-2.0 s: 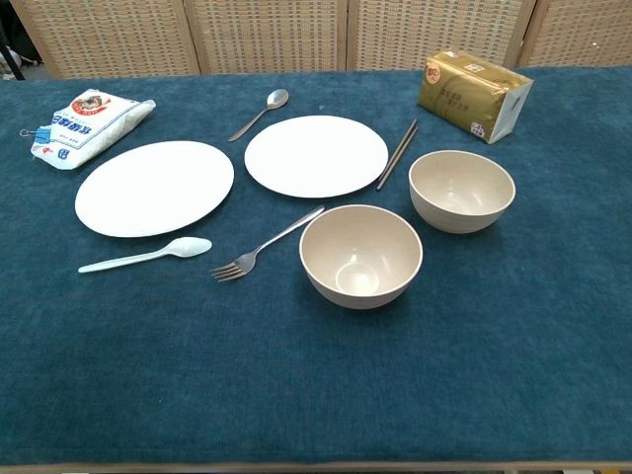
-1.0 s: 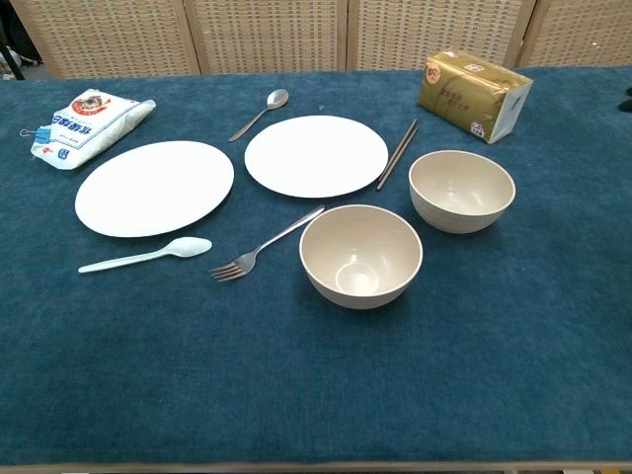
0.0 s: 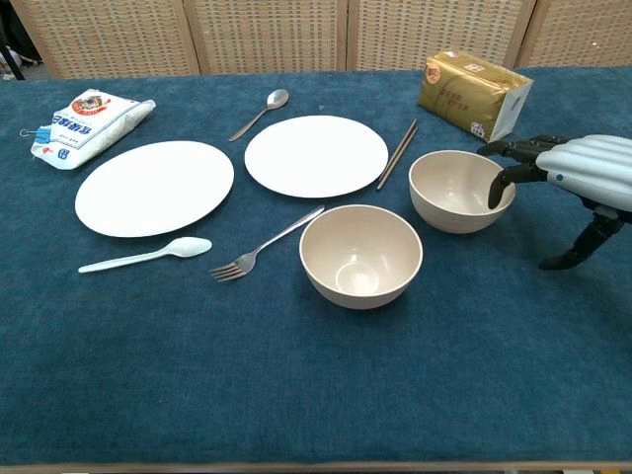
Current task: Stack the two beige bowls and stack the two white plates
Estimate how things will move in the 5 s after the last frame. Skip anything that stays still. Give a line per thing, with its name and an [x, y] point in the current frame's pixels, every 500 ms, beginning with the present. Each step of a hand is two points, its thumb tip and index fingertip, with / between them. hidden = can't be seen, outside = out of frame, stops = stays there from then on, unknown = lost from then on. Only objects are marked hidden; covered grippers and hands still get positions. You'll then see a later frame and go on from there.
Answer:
beige bowl: [461, 192] [497, 186] [464, 140] [372, 170] [349, 213] [353, 240] [355, 246] [359, 250] stops
right robot hand: [539, 266]/[491, 207] [515, 232]/[523, 217] [485, 197]/[497, 180] [404, 223]/[411, 206] [387, 261]/[390, 244] [387, 268]/[336, 227] [393, 259]/[297, 185] [420, 272]/[310, 208] [476, 299]/[365, 261] [477, 314]/[363, 281] [469, 300]/[359, 265]

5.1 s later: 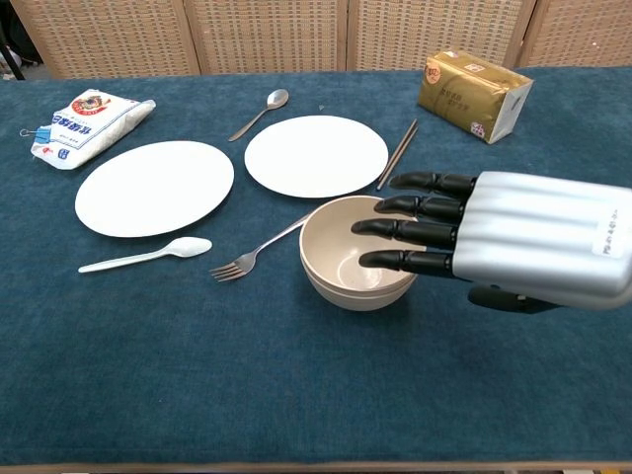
white plate: [316, 156] [316, 156] [316, 156] [316, 156] [316, 156] [316, 156] [319, 153] [322, 142] [299, 112] [214, 103] [140, 121]
right robot hand: [468, 295]/[358, 261] [505, 139]/[415, 108] [551, 2]/[494, 0] outside outside outside outside outside outside outside outside
left robot hand: outside outside outside outside [209, 205]/[253, 105] [273, 210]/[309, 129] [306, 193]/[327, 151] [311, 160]/[317, 154] [271, 102]/[278, 94] [170, 71]/[178, 57] [83, 97]/[93, 88]

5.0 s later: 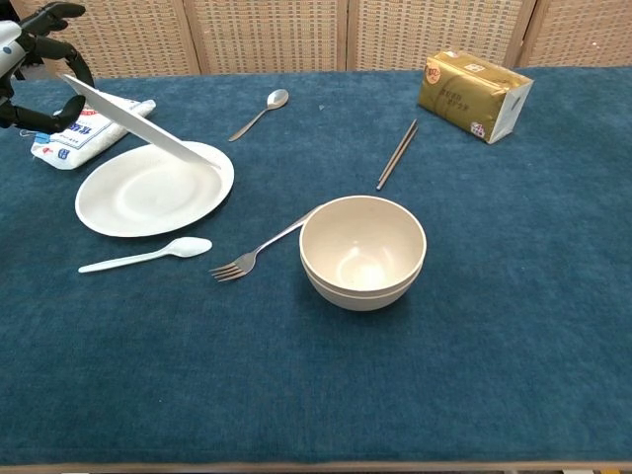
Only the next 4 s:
white plate: [140, 121] [130, 158] [129, 183] [130, 189] [135, 187] [151, 182] [158, 183] stops
left robot hand: [83, 97]/[93, 88] [47, 160]/[80, 95] [34, 217]/[74, 130] [30, 232]/[79, 137] [43, 222]/[96, 131] [78, 208]/[137, 125] [83, 212]/[135, 126] [64, 211]/[116, 114] [14, 205]/[64, 94]

